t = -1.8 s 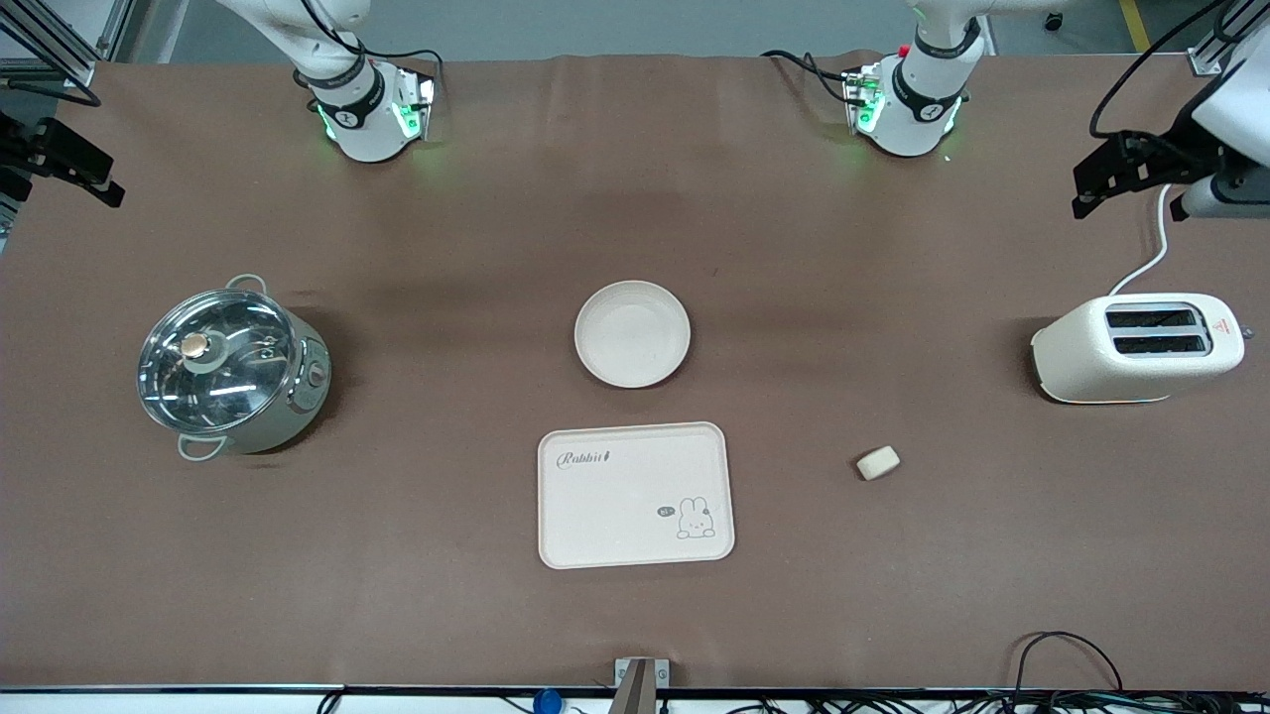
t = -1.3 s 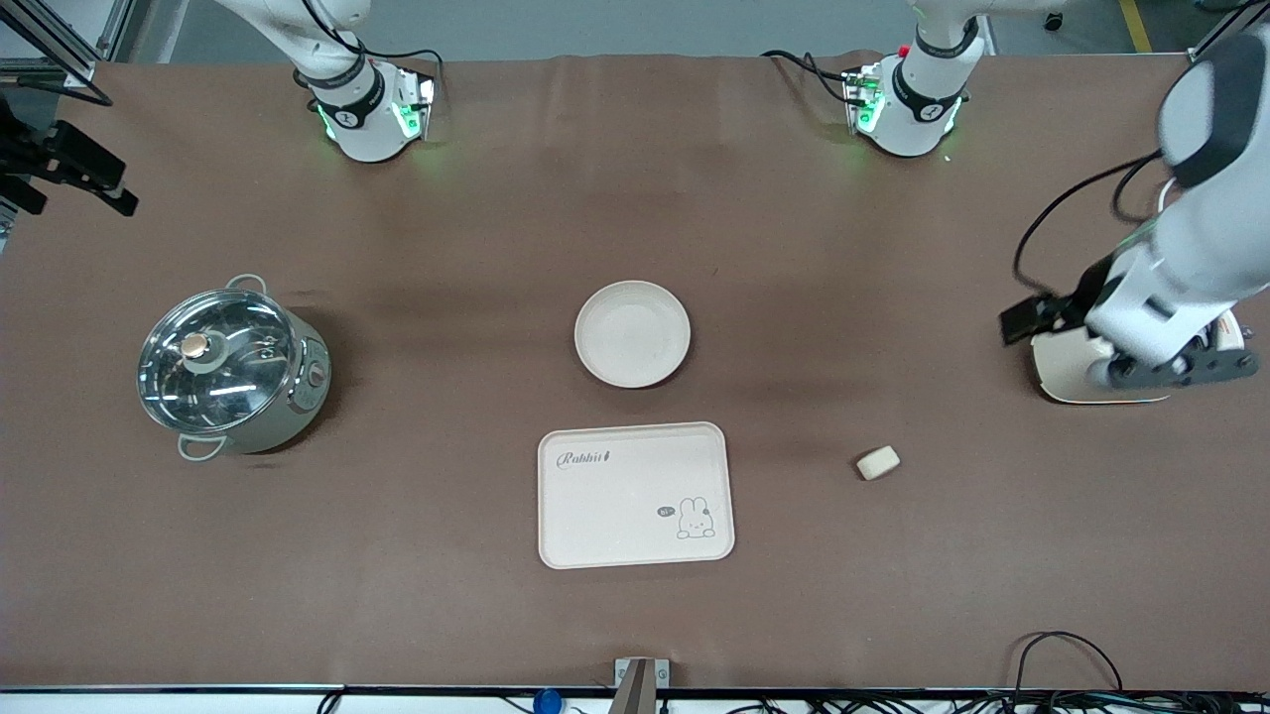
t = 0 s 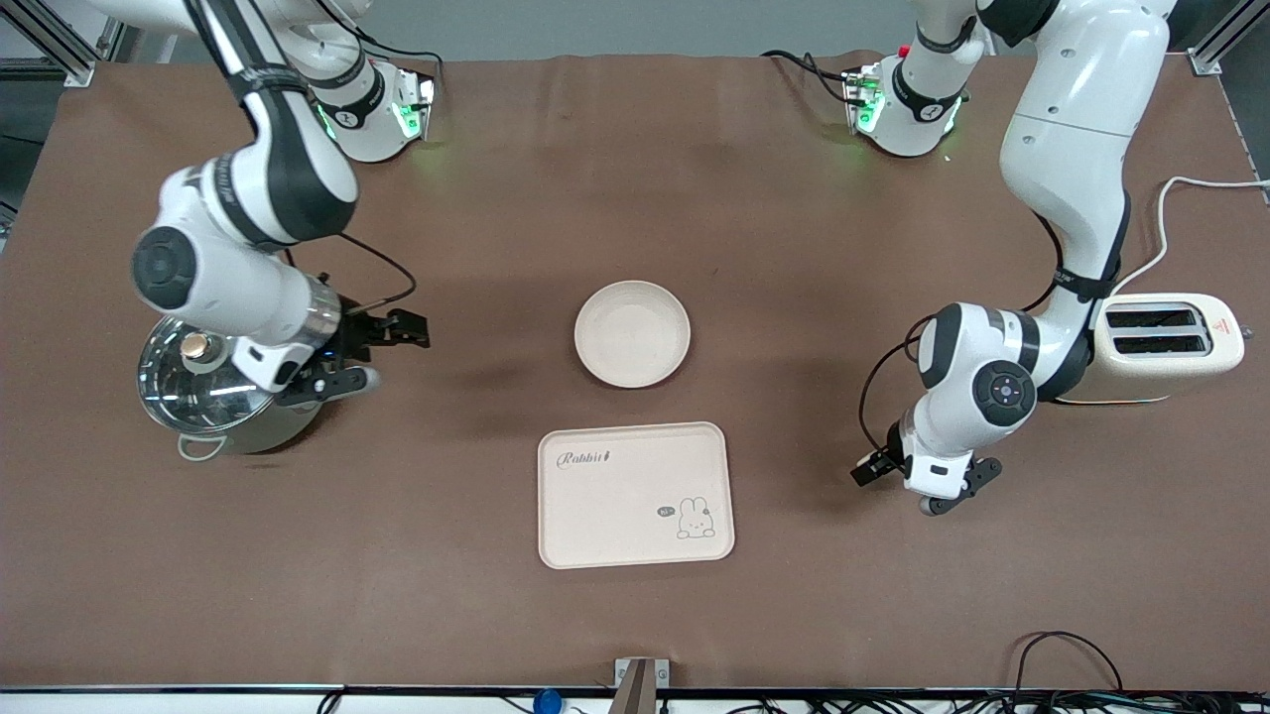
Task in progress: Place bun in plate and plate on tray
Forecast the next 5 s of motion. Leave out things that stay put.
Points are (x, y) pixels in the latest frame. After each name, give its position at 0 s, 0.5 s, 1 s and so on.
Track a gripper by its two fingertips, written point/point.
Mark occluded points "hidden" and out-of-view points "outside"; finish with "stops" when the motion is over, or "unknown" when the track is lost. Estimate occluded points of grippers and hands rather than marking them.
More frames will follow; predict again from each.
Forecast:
small white bun: hidden hidden hidden hidden hidden hidden (665, 335) (667, 339) (660, 370) (656, 406) (660, 454)
round cream plate: (633, 333) (633, 333) (633, 333) (633, 333) (633, 333) (638, 336) (643, 339) (645, 343) (635, 373) (629, 408) (633, 455)
robot's left gripper: (862, 476)/(902, 448) (863, 472)/(885, 457) (744, 433)/(767, 419) (646, 363)/(670, 347) (634, 333)/(664, 309) (651, 343)/(693, 308) (821, 368)/(878, 334) (994, 337)/(1067, 313) (1073, 244)/(1161, 234) (1074, 199)/(1164, 194) (1070, 200)/(1158, 196)
robot's right gripper: (371, 355)/(426, 342) (446, 343)/(495, 332) (520, 330)/(567, 325) (546, 322)/(589, 321) (558, 331)/(589, 333) (578, 334)/(590, 335) (589, 333)/(591, 333) (591, 335)/(593, 335) (573, 352)/(575, 352) (573, 393)/(575, 394) (579, 445)/(581, 446)

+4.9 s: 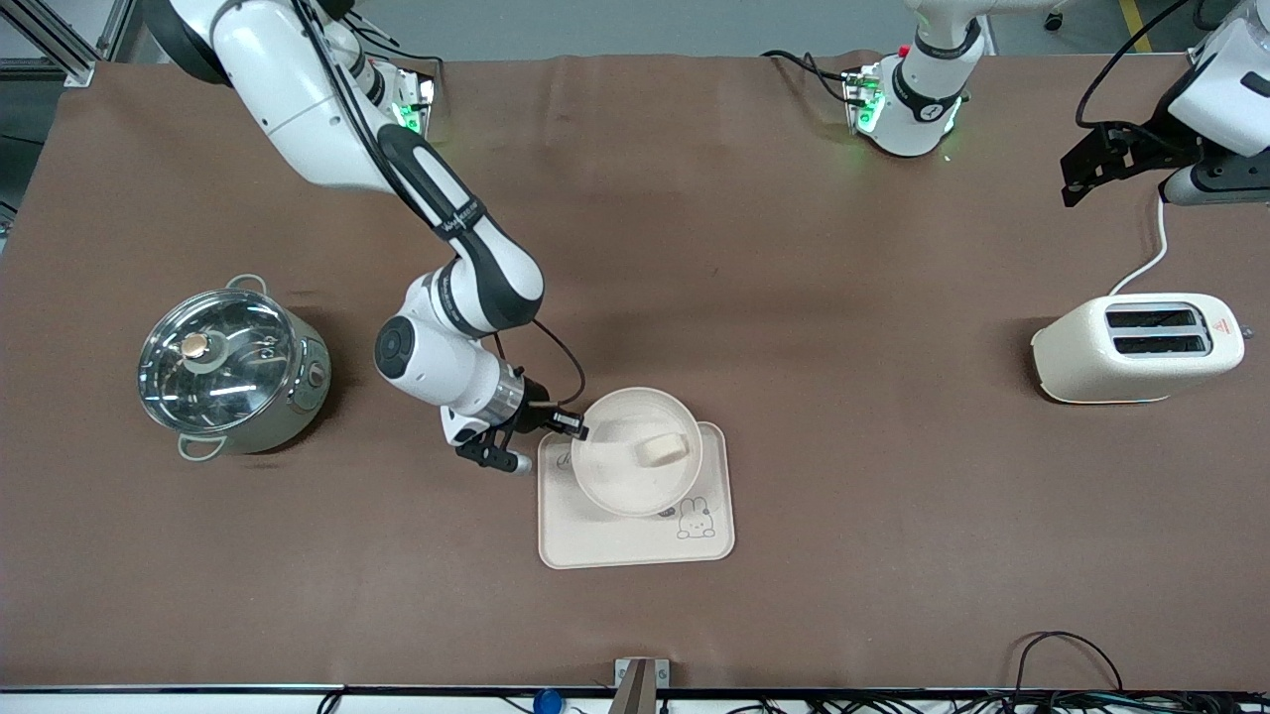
small white bun: (663, 450) (651, 470) stops
round cream plate: (635, 450) (626, 471) stops
robot's right gripper: (582, 435)/(584, 435) (565, 463)/(567, 463) (572, 465)/(574, 466) (570, 464)/(572, 465) (566, 461)/(576, 463) (535, 462)/(578, 471) (454, 443)/(502, 454) (284, 340)/(342, 347) (118, 228)/(192, 226) outside/(90, 143) (39, 151)/(79, 148)

